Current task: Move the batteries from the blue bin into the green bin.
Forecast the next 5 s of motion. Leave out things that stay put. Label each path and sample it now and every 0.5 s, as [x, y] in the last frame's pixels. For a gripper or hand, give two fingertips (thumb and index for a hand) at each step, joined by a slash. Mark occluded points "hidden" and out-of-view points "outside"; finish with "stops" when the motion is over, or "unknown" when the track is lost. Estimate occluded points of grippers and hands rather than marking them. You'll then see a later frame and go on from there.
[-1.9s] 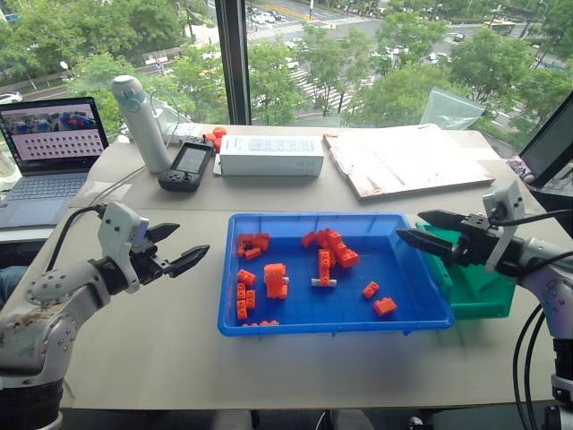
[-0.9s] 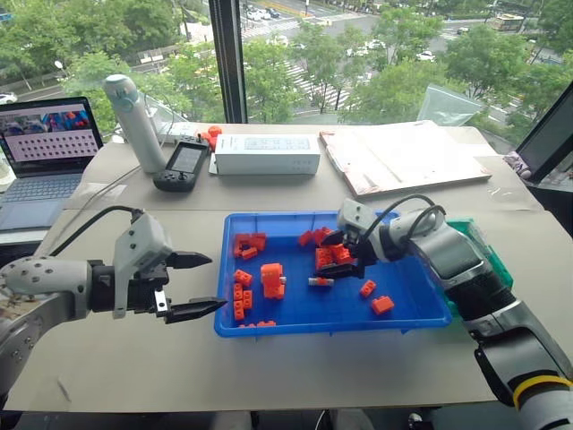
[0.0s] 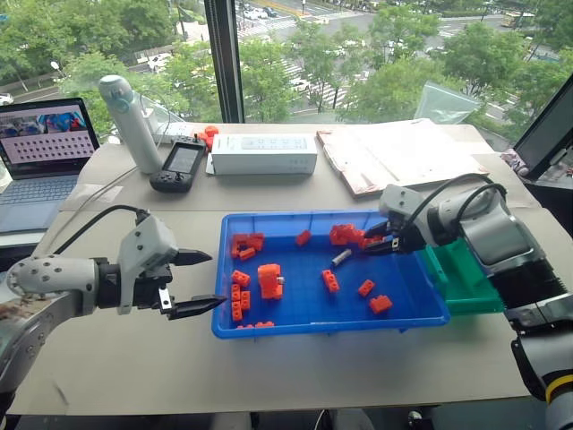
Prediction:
silver battery: [341, 257] [361, 274] [366, 279] [363, 277] [360, 274] [356, 271] [355, 264] [357, 258] [355, 251] [354, 251] hidden
square orange brick: [374, 243] [379, 261] [378, 261] hidden hidden hidden hidden [380, 256] stops
small orange brick: [366, 288] [366, 288] [368, 290] [372, 291] [375, 292] stops
right gripper: [364, 235]/[362, 250] [357, 231]/[355, 266] [368, 252]/[366, 285] [362, 258]/[360, 282] [356, 264]/[354, 279] [352, 265]/[350, 275] [355, 257]/[353, 267] [355, 249]/[354, 263] [339, 237]/[345, 264] [347, 243]/[354, 260] [350, 246]/[360, 258]

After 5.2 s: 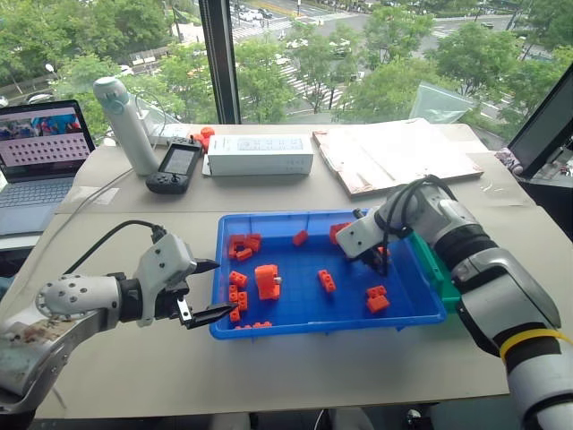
silver battery: hidden hidden [411, 230] [446, 288] hidden hidden hidden hidden hidden hidden hidden
left gripper: [220, 265]/[236, 305] [228, 247]/[247, 286] [239, 232]/[258, 271] [247, 233]/[264, 270] [237, 241]/[256, 278] [228, 249]/[249, 286] [220, 251]/[243, 290] [218, 249]/[241, 288] stops
right gripper: [350, 246]/[362, 257] [371, 217]/[374, 228] [408, 209]/[406, 225] [441, 241]/[441, 268] [391, 260]/[399, 288] [340, 279]/[357, 309] [305, 291]/[328, 322] [305, 289]/[328, 319] [298, 294]/[322, 325] [295, 294]/[319, 326] [296, 299]/[320, 331]

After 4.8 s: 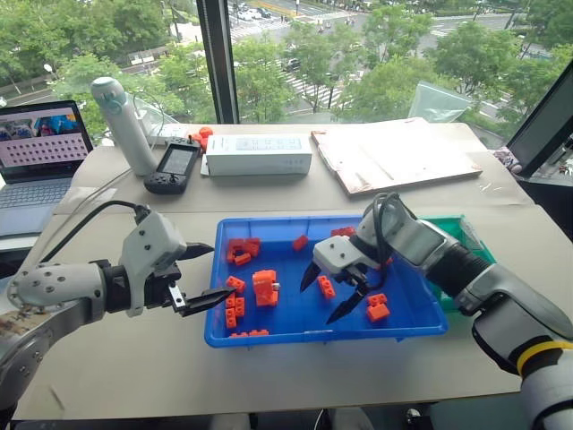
silver battery: [318, 332] [313, 332] [302, 318] [313, 308] [389, 285] [447, 265] [449, 267] [451, 269] hidden hidden [446, 266]
long orange brick: [326, 287] [328, 295] [327, 294] hidden hidden [322, 293] [325, 293] [327, 294] [327, 296] stops
large orange block: [263, 284] [263, 298] [262, 297] [262, 298] [261, 298] [258, 299] [261, 299] [263, 298] [288, 285] [319, 266] hidden
small orange brick: [269, 298] [269, 310] [269, 309] [268, 309] [267, 309] [264, 310] [266, 310] [268, 309] [266, 308] stops
left gripper: [215, 249]/[236, 288] [216, 251]/[237, 290] [215, 251]/[236, 290] [218, 242]/[239, 280] [232, 232]/[251, 270] [236, 229]/[252, 267] [216, 248]/[233, 287] [195, 267]/[214, 307] [197, 262]/[215, 302] [201, 258]/[219, 298] [197, 261]/[217, 300]
right gripper: [300, 292]/[325, 324] [289, 310]/[313, 340] [295, 301]/[310, 321] [314, 298]/[315, 307] [386, 259]/[382, 276] [419, 205]/[409, 238] [338, 245]/[334, 276] [256, 284]/[258, 314] [274, 268]/[277, 296] [294, 245]/[301, 280] [277, 275]/[283, 311]
human hand: outside outside outside outside outside outside outside outside [25, 226]/[36, 210] [43, 223]/[56, 201] outside

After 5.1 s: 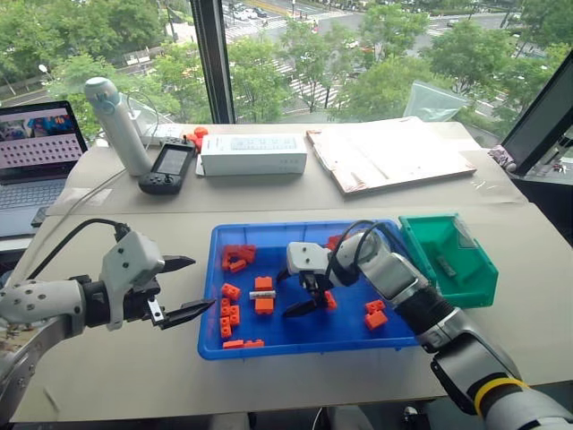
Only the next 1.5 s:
silver battery: [262, 295] [268, 289] [324, 250] [433, 224]
left gripper: [196, 262]/[217, 300] [196, 261]/[216, 300] [209, 249]/[230, 287] [242, 221]/[261, 258]
right gripper: [276, 280]/[282, 315] [275, 282]/[273, 293] [333, 244]/[330, 254] [445, 222]/[439, 232]

